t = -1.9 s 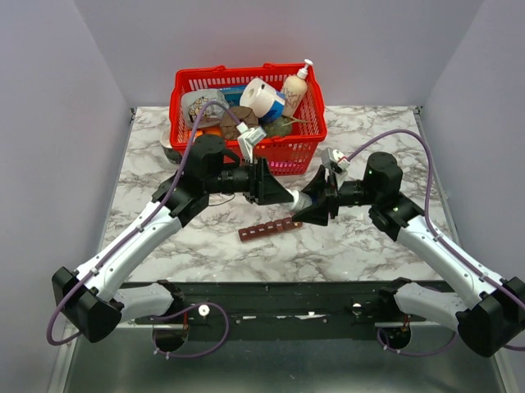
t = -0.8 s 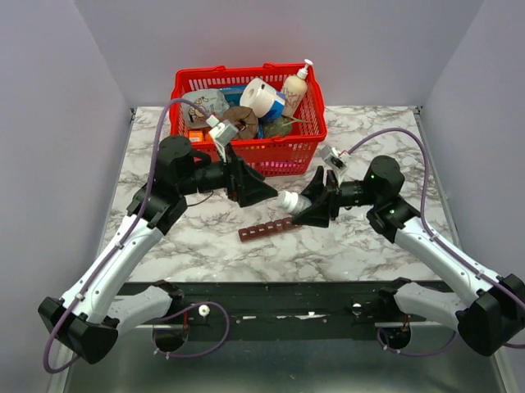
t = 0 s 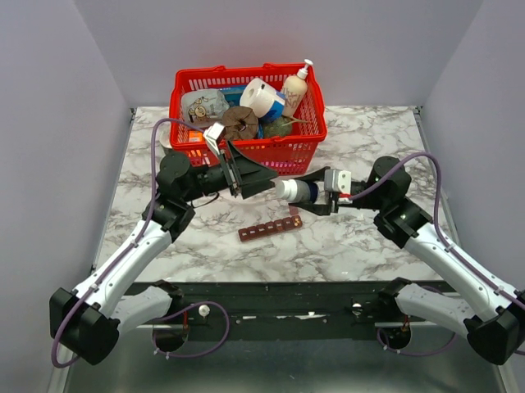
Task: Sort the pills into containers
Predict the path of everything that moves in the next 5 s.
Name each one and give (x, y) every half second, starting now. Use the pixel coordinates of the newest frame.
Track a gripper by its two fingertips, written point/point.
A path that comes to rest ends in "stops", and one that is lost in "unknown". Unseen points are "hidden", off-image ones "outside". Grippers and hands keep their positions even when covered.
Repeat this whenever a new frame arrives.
white pill bottle with blue label: (298, 191) (296, 188) (297, 190) (295, 199) (296, 209) (294, 202) (292, 191) (291, 189) (295, 193) (294, 198) (290, 202)
robot's left gripper: (274, 182)/(277, 172) (280, 187)/(288, 180) (283, 190)/(289, 188) (282, 199)/(286, 205) (288, 195)/(289, 215) (267, 184)/(274, 194) (271, 185)/(277, 176) (277, 187)/(283, 178) (281, 185)/(284, 183) (282, 187)/(283, 194) (280, 165)/(281, 192)
robot's right gripper: (289, 201)/(291, 180) (286, 196)/(290, 175) (287, 197)/(291, 177) (284, 214)/(285, 195) (284, 227)/(280, 210) (283, 220)/(281, 200) (282, 201)/(284, 179) (282, 197)/(285, 176) (283, 201)/(286, 180) (281, 212)/(282, 193) (280, 217)/(278, 201)

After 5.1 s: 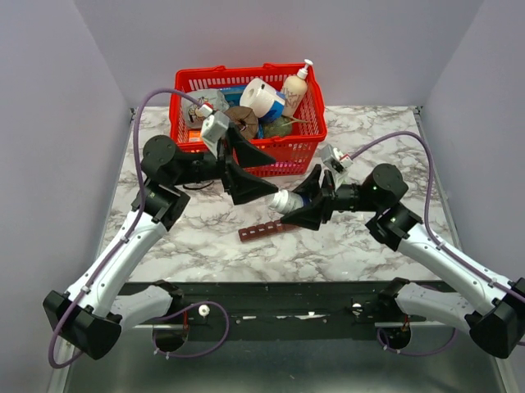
white pill bottle with blue label: (290, 202) (294, 196) (295, 194) (296, 192) (293, 201) (287, 207) (292, 206) (293, 203) (294, 202) (292, 202) (286, 200)
robot's left gripper: (276, 160)/(278, 186) (264, 177)/(269, 177) (277, 188)/(285, 178) (282, 186)/(284, 183) (284, 186)/(285, 188) (283, 170)/(281, 187) (268, 181)/(276, 189) (279, 200)/(286, 206) (280, 201)/(285, 204) (278, 199)/(283, 202) (270, 199)/(278, 202)
robot's right gripper: (280, 217)/(279, 201) (284, 210)/(286, 188) (284, 202)/(287, 180) (285, 200)/(288, 179) (282, 214)/(283, 194) (279, 223)/(278, 206) (282, 219)/(283, 199) (282, 218)/(283, 198) (283, 216)/(284, 197) (284, 225)/(287, 191) (321, 204)/(334, 176)

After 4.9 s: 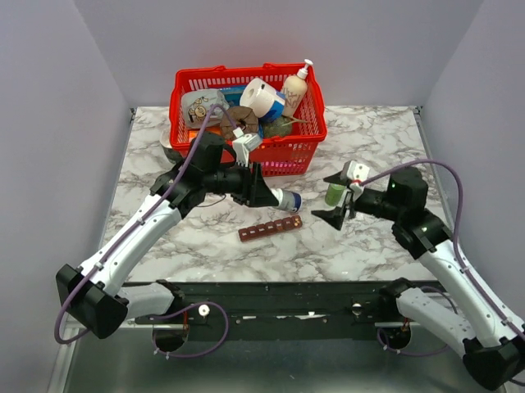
white pill bottle with blue label: (284, 200) (301, 201) (315, 202) (327, 204) (330, 210) (331, 213) stops
robot's left gripper: (271, 198)/(278, 202) (287, 201)/(295, 205) (305, 198)/(314, 204) (318, 199)/(327, 206) (323, 207)/(332, 215) (323, 209)/(332, 217) (324, 207)/(338, 217) (310, 196)/(326, 208) (258, 198)/(275, 220) (258, 215)/(265, 242) (269, 213)/(273, 239)
robot's right gripper: (313, 210)/(324, 180) (356, 162)/(376, 147) (363, 177)/(384, 167) (370, 176)/(392, 168) (370, 176)/(392, 168) (371, 176)/(393, 169) (371, 176)/(393, 169) (367, 181)/(386, 171) (351, 201)/(362, 180) (318, 215)/(319, 190) (305, 206)/(309, 188)

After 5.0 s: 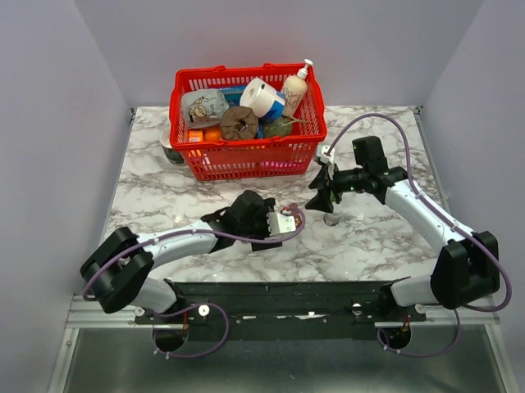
robot's left gripper: (268, 213)/(272, 240) (264, 221)/(265, 243) (264, 227)/(264, 239) (264, 234)/(263, 246) (264, 234)/(263, 246) (264, 234)/(263, 246) (264, 234)/(264, 246) (265, 234)/(264, 246) (265, 234)/(265, 246) (265, 232)/(265, 246) (263, 211)/(268, 238)
robot's right gripper: (305, 206)/(309, 187) (305, 196)/(307, 193) (299, 199)/(301, 197) (297, 210)/(298, 208) (294, 220)/(294, 218) (295, 230)/(296, 228) (293, 235)/(293, 234) (295, 230)/(296, 228) (298, 234)/(298, 232) (298, 227)/(299, 226) (320, 191)/(322, 187)

